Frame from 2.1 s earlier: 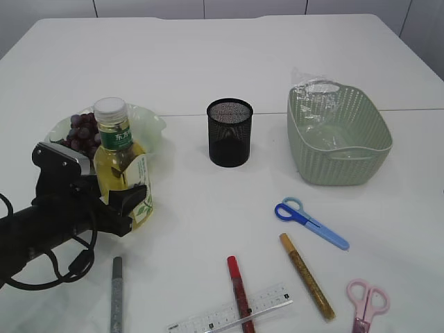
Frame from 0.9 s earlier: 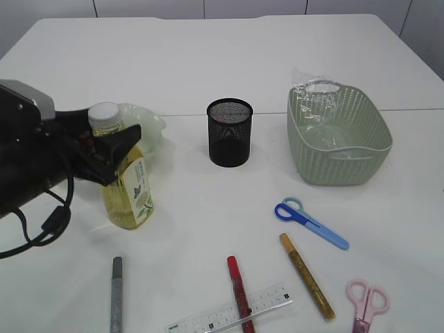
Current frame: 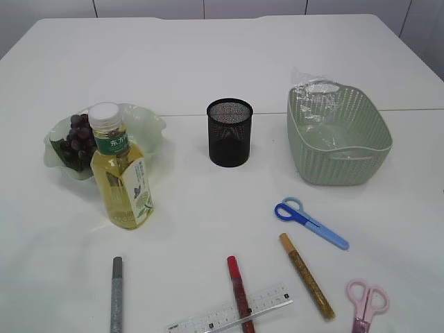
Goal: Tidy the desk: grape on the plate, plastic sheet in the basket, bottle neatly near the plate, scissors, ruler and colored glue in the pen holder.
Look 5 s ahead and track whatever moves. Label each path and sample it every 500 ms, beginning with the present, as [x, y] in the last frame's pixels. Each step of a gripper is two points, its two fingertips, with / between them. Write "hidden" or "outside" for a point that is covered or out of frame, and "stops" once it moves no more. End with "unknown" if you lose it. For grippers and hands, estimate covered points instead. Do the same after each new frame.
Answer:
robot's right gripper: outside outside [421, 248]/outside [388, 262]/[425, 277] [352, 298]/[388, 314] [344, 314]/[378, 327] [345, 312]/[378, 322] [346, 311]/[379, 320] [349, 318]/[382, 327] [352, 330]/outside [352, 326]/[372, 332]

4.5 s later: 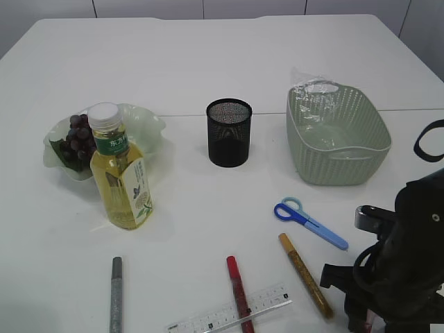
pink scissors: [364, 313] [363, 313] [362, 313] [343, 284] [315, 233] [270, 140] [262, 83] [233, 65] [222, 78] [230, 128] [232, 131]
robot's right gripper: [352, 330]/outside [351, 326]/[372, 332] [356, 328]/[369, 332] [339, 288]/[351, 292] [309, 227]/[321, 230] [264, 136]/[274, 138] [255, 80]/[264, 81] [228, 61]/[235, 60] [217, 74]/[223, 71] [211, 88]/[224, 82] [223, 57]/[240, 53]

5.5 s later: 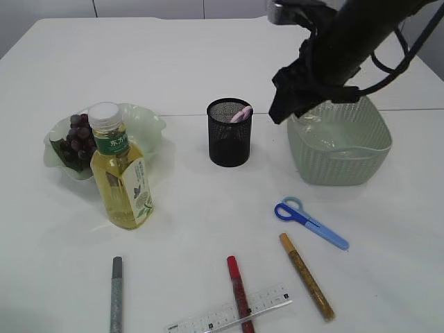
blue scissors: [309, 222] [309, 222] [309, 222] [309, 222] [306, 224] [292, 212] [262, 155] [230, 84] [230, 99] [230, 115] [231, 127]
robot's right gripper: [271, 114]/[289, 109] [299, 182]/[316, 170] [297, 212]/[313, 199] [292, 224]/[307, 211] [293, 230]/[307, 218] [294, 223]/[301, 217] [242, 170]/[249, 168] [222, 66]/[228, 65] [219, 67]/[225, 63] [218, 83]/[224, 79] [217, 84]/[226, 79]

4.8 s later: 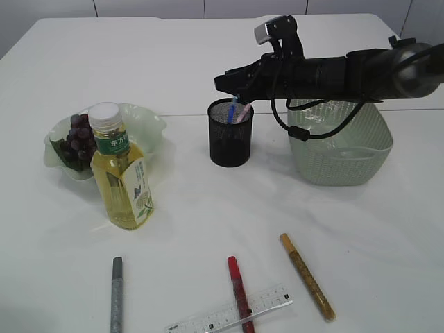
robot's right gripper: [217, 84]/[226, 79] [222, 73]/[232, 70] [233, 72]/[243, 67] [234, 211]/[243, 197] [232, 272]/[235, 249] [222, 332]/[220, 304] [223, 318]/[220, 284] [224, 332]/[221, 298] outside/[223, 305] outside/[224, 309] outside/[220, 311]

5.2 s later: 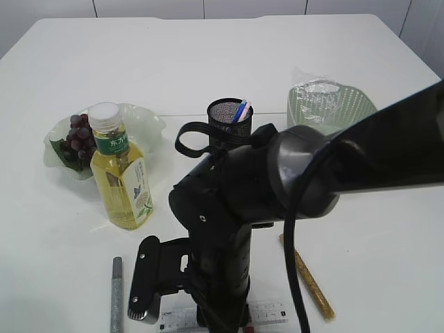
clear ruler: [223, 317] [206, 282] [212, 164] [215, 76] [206, 66] [215, 71] [219, 76] [220, 111] [220, 116] stops
robot's right gripper: outside/[219, 310] [204, 300]/[205, 276] [207, 190]/[215, 177] [216, 68]/[227, 61] [202, 68]/[211, 61] [212, 76]/[220, 70] [216, 82]/[224, 76] [214, 83]/[225, 75] [223, 51]/[236, 48] [292, 62]/[312, 61] [312, 214]/[337, 205]

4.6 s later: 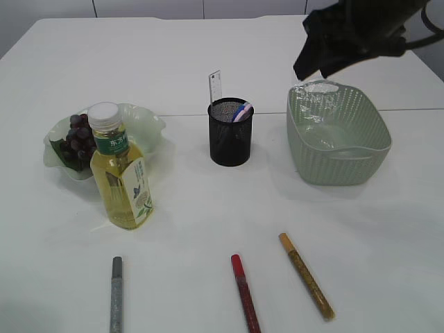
gold glitter glue pen: [307, 277] [307, 277] [307, 277] [307, 277] [306, 277] [303, 278] [284, 268] [258, 189] [237, 105] [231, 87] [229, 88]
robot's right gripper: [297, 72]/[318, 71] [309, 222]/[334, 213] [293, 253]/[318, 246] [284, 266]/[308, 259] [286, 272]/[305, 267] [291, 271]/[301, 268] [286, 266]/[289, 264] [243, 182]/[245, 183] [233, 98]/[235, 99] [228, 41]/[229, 41] [225, 63]/[227, 62]

